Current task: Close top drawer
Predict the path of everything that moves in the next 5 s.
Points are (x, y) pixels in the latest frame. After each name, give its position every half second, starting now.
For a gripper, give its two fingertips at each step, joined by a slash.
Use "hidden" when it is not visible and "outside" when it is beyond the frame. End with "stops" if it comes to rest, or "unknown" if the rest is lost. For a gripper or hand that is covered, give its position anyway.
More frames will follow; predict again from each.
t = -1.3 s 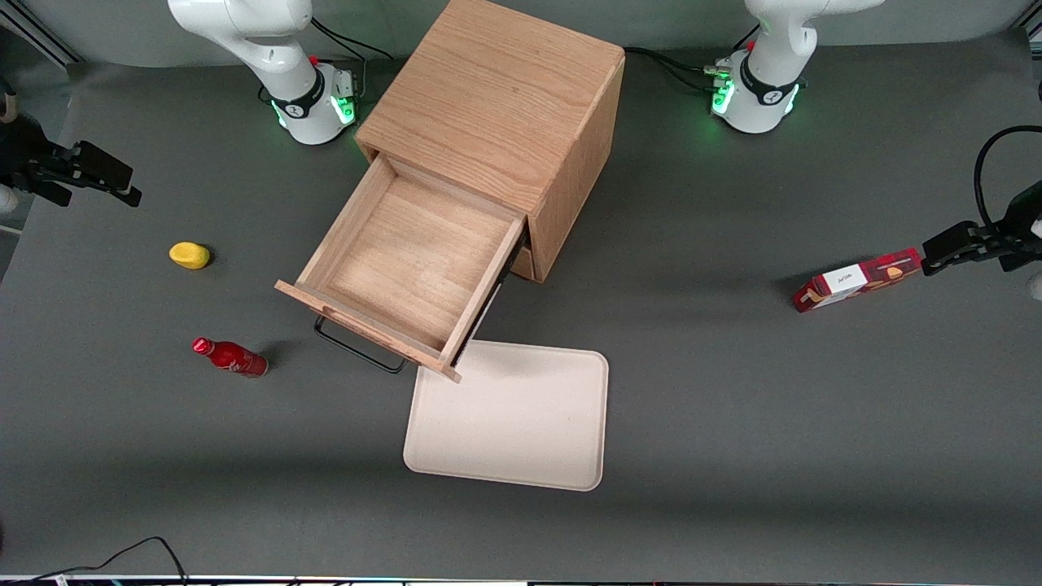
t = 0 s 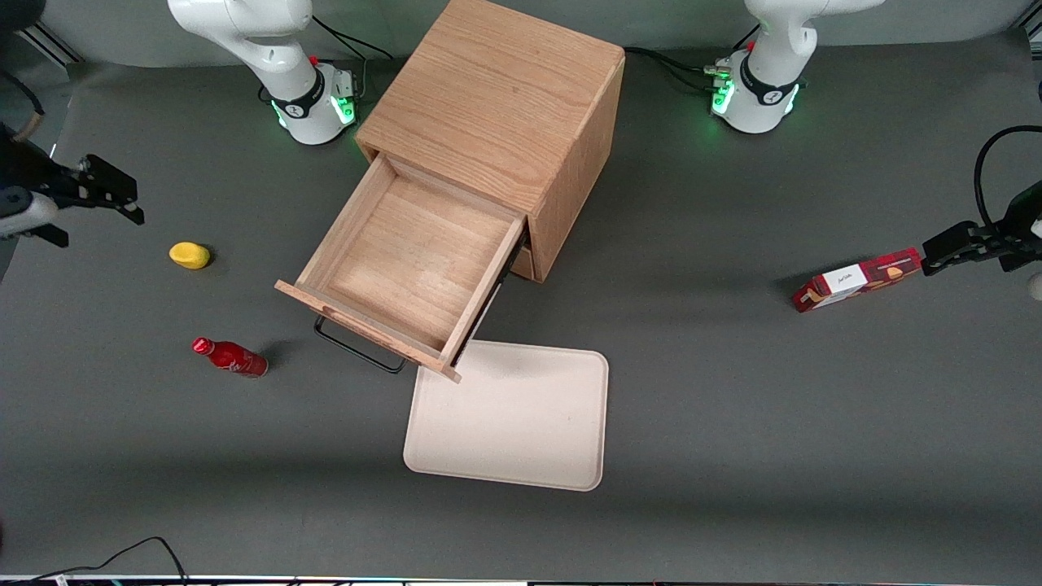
wooden top drawer: (410, 262) (410, 262) (410, 262) (410, 262) (410, 262) (410, 262) (411, 261) (413, 259) (415, 254) (423, 242) (434, 224)
gripper: (72, 241)/(141, 220) (148, 326)/(210, 288) (214, 370)/(266, 328) (277, 392)/(317, 347) (317, 395)/(352, 351) (322, 394)/(356, 351) (325, 388)/(357, 345) (328, 383)/(359, 339) (333, 376)/(363, 333) (352, 365)/(379, 320) (366, 341)/(393, 296)

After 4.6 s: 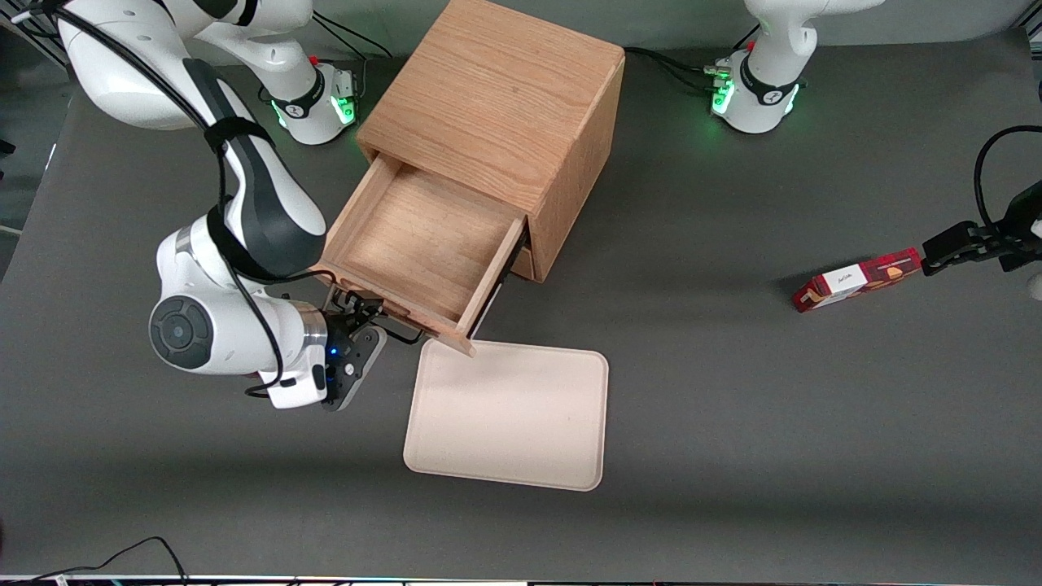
wooden top drawer: (425, 239) (436, 220) (448, 202) (459, 185) (467, 171) (473, 161) (480, 151) stops
gripper: (355, 361)/(382, 316) (368, 336)/(395, 291) (381, 315)/(407, 271) (390, 296)/(416, 253) (405, 276)/(433, 234) (414, 259)/(442, 218) (419, 247)/(448, 206) (420, 245)/(450, 205) (419, 244)/(450, 204) (394, 254)/(430, 213) (306, 252)/(359, 224)

